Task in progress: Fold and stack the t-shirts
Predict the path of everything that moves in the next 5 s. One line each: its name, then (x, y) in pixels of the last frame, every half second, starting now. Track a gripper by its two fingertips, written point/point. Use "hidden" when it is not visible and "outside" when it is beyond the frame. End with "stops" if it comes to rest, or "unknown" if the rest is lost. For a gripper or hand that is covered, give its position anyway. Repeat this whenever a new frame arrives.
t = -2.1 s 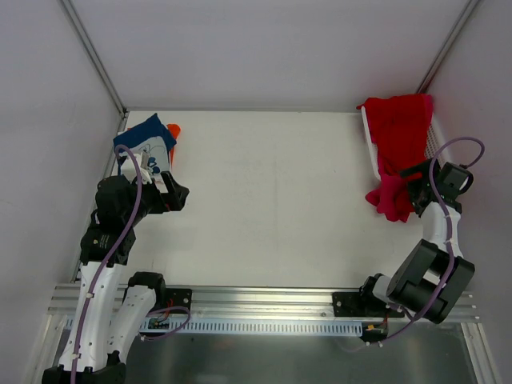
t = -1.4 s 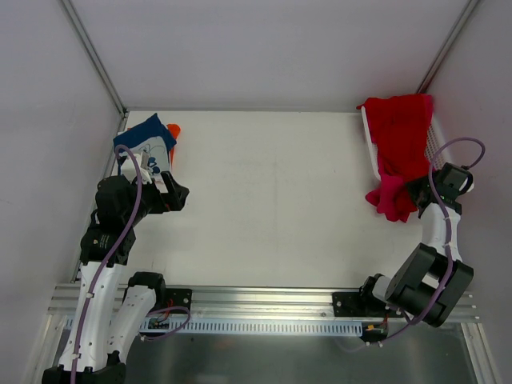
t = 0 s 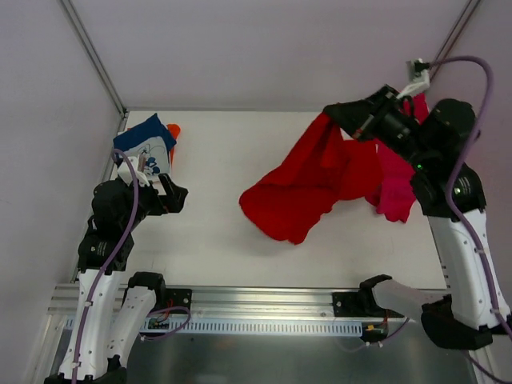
red t-shirt: (312, 181) (273, 193) (266, 183) (258, 138) (243, 137) (256, 204) (278, 200) (289, 199) (292, 204) stops
robot's left gripper: (158, 189)/(186, 189) (164, 189)/(191, 191) (202, 204)/(217, 209) (247, 219)/(257, 232) (261, 220)/(274, 239) (248, 213)/(262, 233) (221, 220)/(247, 228) (210, 220)/(237, 225) (204, 203)/(230, 203) (221, 202)/(243, 203) (221, 203)/(240, 204)
robot's right gripper: (327, 107)/(327, 107) (258, 117)/(258, 117) (237, 95)/(237, 95) (231, 65)/(231, 65) (267, 7)/(267, 7) (255, 84)/(255, 84) (321, 79)/(321, 79) (345, 87)/(345, 87) (341, 102)/(341, 102) (347, 107)/(347, 107) (347, 108)/(347, 108)

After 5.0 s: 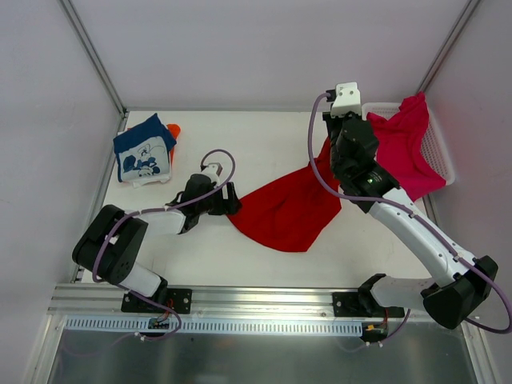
red t-shirt: (294, 204) (294, 204) (294, 205) (296, 204) (296, 205) (294, 208) (292, 211) (294, 232) (297, 259) (300, 286) (293, 255)
robot's left gripper: (222, 203)/(241, 204) (222, 204)/(238, 204) (227, 209)/(242, 208) (236, 219)/(245, 219) (237, 221)/(237, 221) (209, 178)/(209, 179) (171, 199)/(171, 199) (93, 207)/(94, 207) (50, 278)/(51, 279) (128, 233)/(129, 234) (193, 204)/(194, 204)
robot's right gripper: (347, 108)/(347, 108) (348, 110)/(348, 110) (348, 113)/(348, 113) (352, 114)/(352, 114) (358, 118)/(358, 118) (379, 131)/(379, 131) (430, 151)/(430, 151) (472, 183)/(472, 183) (485, 215)/(485, 215) (476, 231)/(476, 231) (350, 188)/(350, 188)

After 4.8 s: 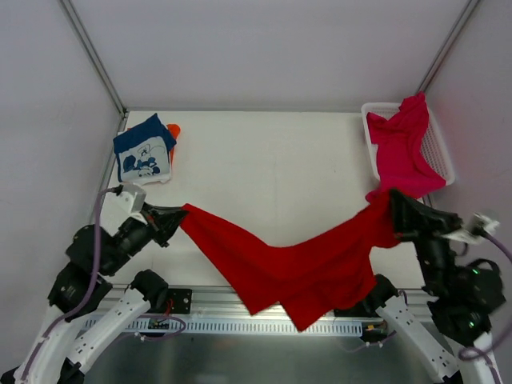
red t-shirt: (300, 262) (285, 248) (274, 238) (270, 238) (269, 238) (269, 238) (269, 238) (269, 238) (269, 238) (269, 238) (275, 235)
robot's left gripper: (186, 207)/(186, 207) (199, 202)/(199, 202) (190, 185)/(219, 184) (213, 221)/(237, 227) (229, 260)/(253, 274) (248, 267)/(272, 285) (234, 262)/(260, 277) (245, 264)/(265, 273) (250, 265)/(262, 270) (251, 263)/(252, 263) (242, 255)/(243, 255)
robot's right gripper: (394, 187)/(394, 187) (343, 185)/(343, 185) (343, 186)/(343, 186) (341, 188)/(341, 188) (342, 191)/(342, 191) (346, 192)/(346, 192) (347, 194)/(347, 194) (347, 195)/(347, 195) (347, 196)/(347, 196) (347, 197)/(347, 197) (343, 189)/(343, 189)

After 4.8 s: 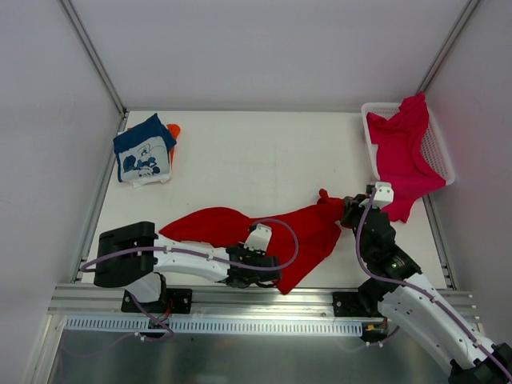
red t-shirt: (269, 238) (282, 231) (296, 224) (291, 232) (277, 240) (271, 232) (296, 202) (322, 150) (363, 278) (328, 250) (295, 219)
robot's left gripper: (248, 263)/(248, 263) (221, 222)/(222, 222) (161, 196)/(161, 197) (119, 191)/(119, 191) (145, 188)/(146, 189) (186, 184)/(187, 185) (247, 124)/(248, 125) (208, 77)/(208, 77) (168, 236)/(168, 237) (211, 192)/(211, 193) (249, 154)/(249, 154)
robot's right gripper: (347, 198)/(347, 198) (345, 167)/(345, 167) (410, 177)/(410, 177) (470, 207)/(470, 207) (413, 183)/(413, 183) (359, 160)/(359, 160) (365, 136)/(365, 136) (428, 107)/(428, 107) outside (469, 210)/(469, 210) (353, 154)/(353, 154)

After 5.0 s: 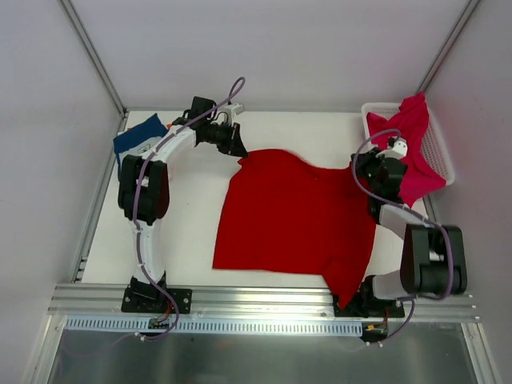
red t-shirt: (295, 219) (280, 205) (264, 192) stops
robot's left gripper: (249, 154)/(249, 154) (228, 137)/(229, 137) (175, 114)/(199, 119) (192, 101)/(222, 106) (187, 221)/(214, 220) (195, 215)/(222, 213) (193, 218)/(220, 215) (192, 218)/(219, 215) (184, 225)/(211, 218) (185, 246)/(206, 232) (183, 244)/(203, 229)
robot's right gripper: (353, 154)/(353, 154) (327, 126)/(345, 134) (321, 132)/(344, 133) (332, 150)/(359, 151) (319, 218)/(343, 227) (313, 254)/(336, 264) (304, 258)/(329, 267) (321, 262)/(321, 262) stops

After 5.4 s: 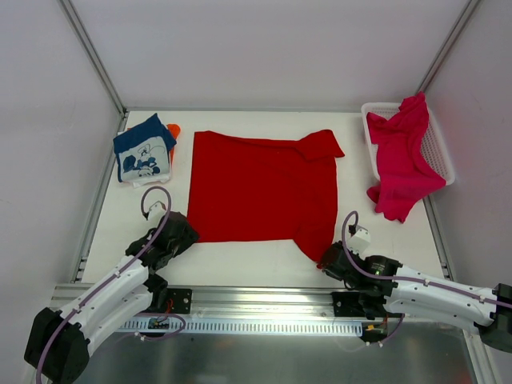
red t-shirt: (264, 191) (264, 191) (263, 198) (262, 218) (265, 246) (258, 244) (253, 241) (251, 237) (243, 213) (241, 201) (241, 199)
robot's left gripper: (184, 242)/(196, 233) (188, 240)/(190, 238) (189, 233)/(190, 233) (164, 175)/(165, 175) (95, 174)/(96, 174) (125, 159)/(126, 159) (184, 155)/(185, 154) (194, 148)/(195, 148) (182, 126)/(182, 126) (168, 130)/(191, 120) (162, 123)/(185, 112)
robot's right gripper: (324, 263)/(324, 263) (325, 263)/(325, 263) (325, 254)/(325, 254) (370, 202)/(370, 202) (486, 207)/(486, 207) (407, 191)/(407, 191) (331, 167)/(331, 167) (317, 162)/(317, 162) (305, 129)/(305, 129) (299, 119)/(302, 118) (297, 111)/(323, 110)

